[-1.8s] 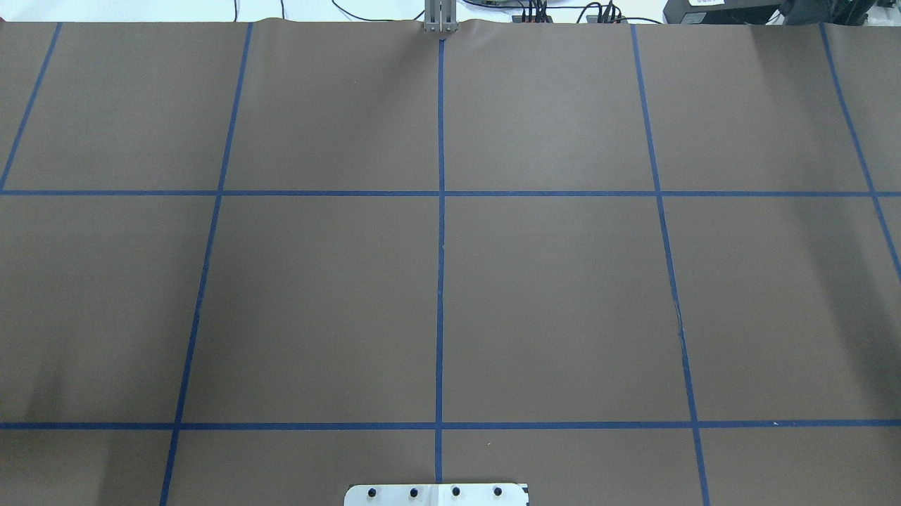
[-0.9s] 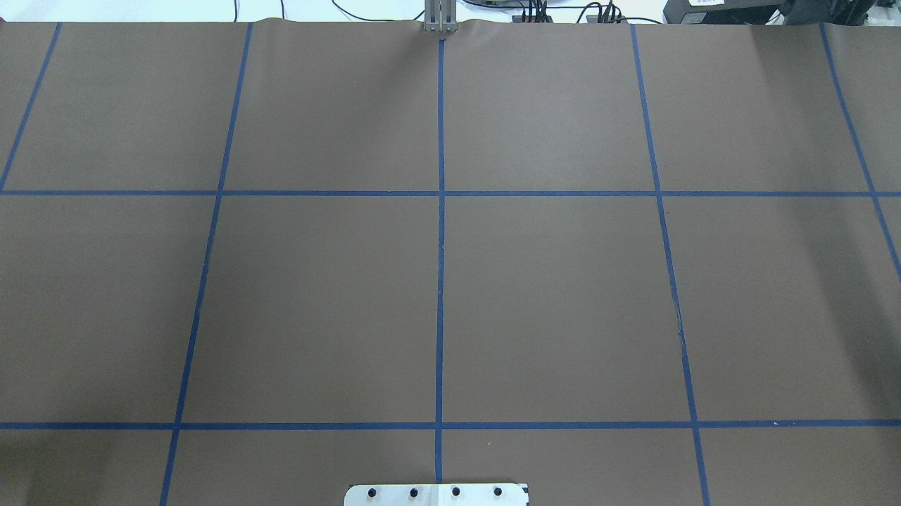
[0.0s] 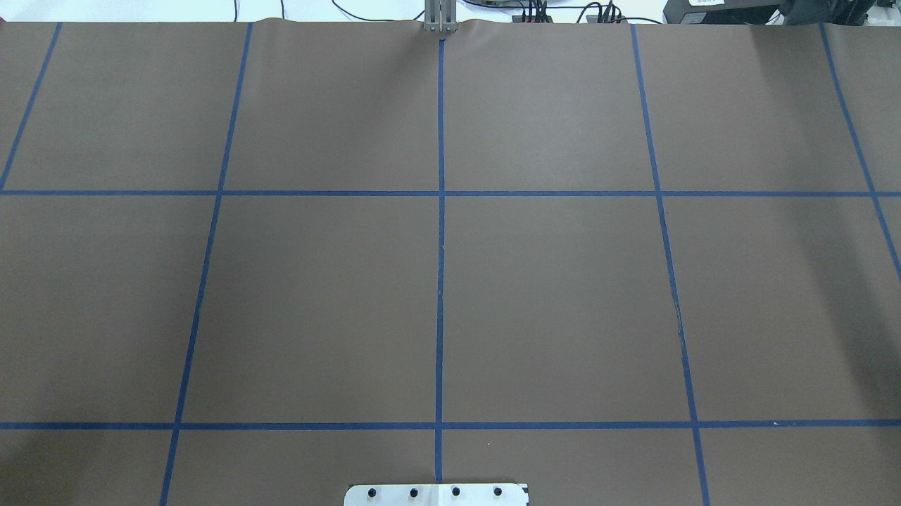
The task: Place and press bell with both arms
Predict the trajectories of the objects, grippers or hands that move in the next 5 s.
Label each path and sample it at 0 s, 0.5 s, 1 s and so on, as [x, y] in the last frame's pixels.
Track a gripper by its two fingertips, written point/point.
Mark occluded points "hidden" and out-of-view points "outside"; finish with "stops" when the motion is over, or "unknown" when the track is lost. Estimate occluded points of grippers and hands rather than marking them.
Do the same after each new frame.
robot's left gripper: outside outside outside outside outside outside outside outside outside [1, 179]/[50, 166] [89, 126]/[134, 118]

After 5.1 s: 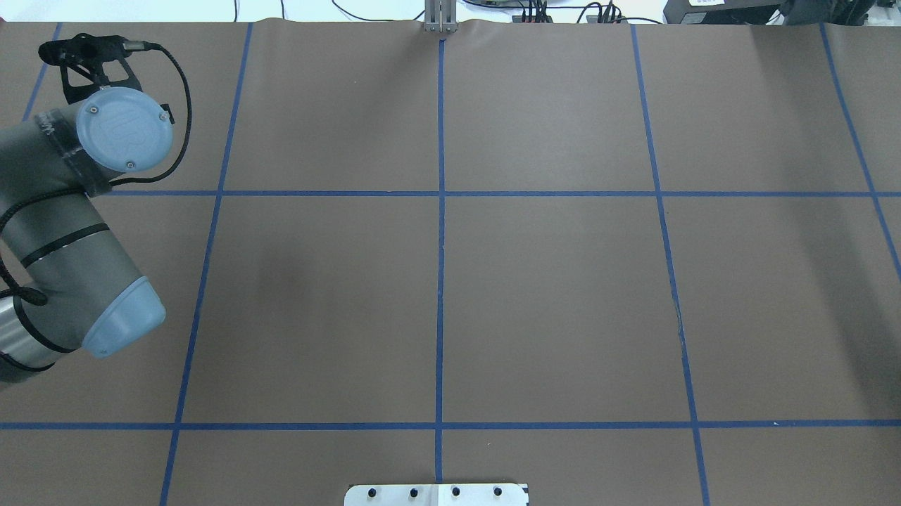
light blue call bell: hidden [282, 147] [375, 174] [409, 185] [442, 196] [443, 202] [445, 210] stops
robot's left gripper: [119, 120]/[163, 113] [265, 138]/[303, 139] [367, 164]/[401, 170] [412, 174]/[444, 181] [429, 182]/[461, 188] [431, 187]/[462, 194] [430, 193]/[476, 203] [423, 155]/[471, 164] [356, 109]/[404, 121] [276, 84]/[324, 99] [167, 86]/[215, 104]
robot's right gripper: outside outside outside outside outside outside outside outside [817, 95]/[866, 98] [672, 98]/[698, 100] [572, 131]/[572, 131]

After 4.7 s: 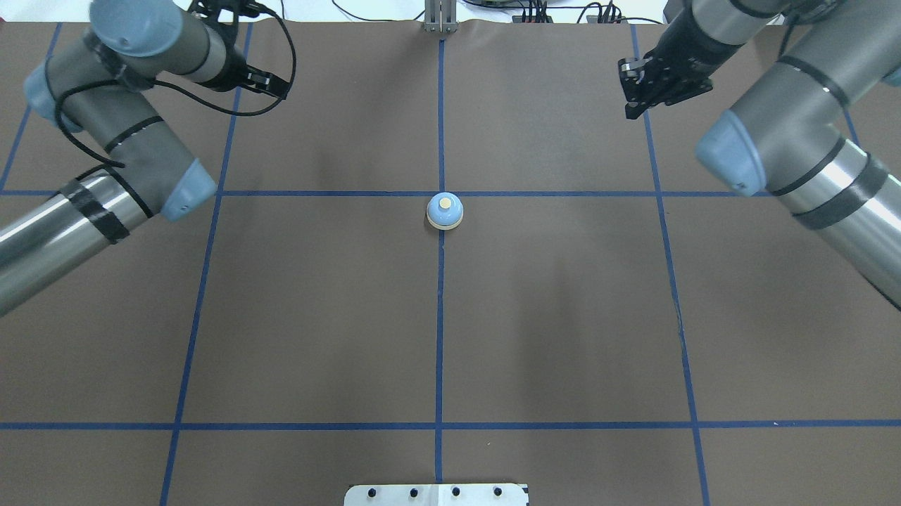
robot's left gripper: [233, 79]/[280, 94] [109, 95]/[156, 115] outside/[37, 110] outside outside outside outside stops
robot's right gripper: [627, 114]/[632, 114] [527, 140]/[527, 140] [461, 152]/[461, 152] [447, 170]/[447, 170] [447, 184]/[447, 184] [446, 195]/[446, 195] [447, 199]/[447, 199] [447, 201]/[447, 201] [447, 203]/[447, 203] [444, 201]/[444, 201] [452, 171]/[457, 171]

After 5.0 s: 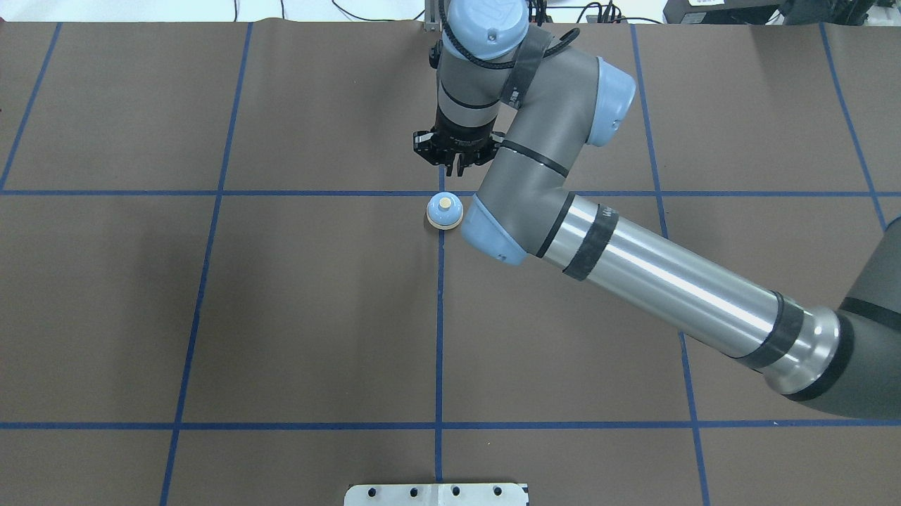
robot's right gripper: [452, 172]/[457, 172] [575, 144]/[618, 139] [742, 138]/[797, 123] outside outside outside outside outside outside outside outside

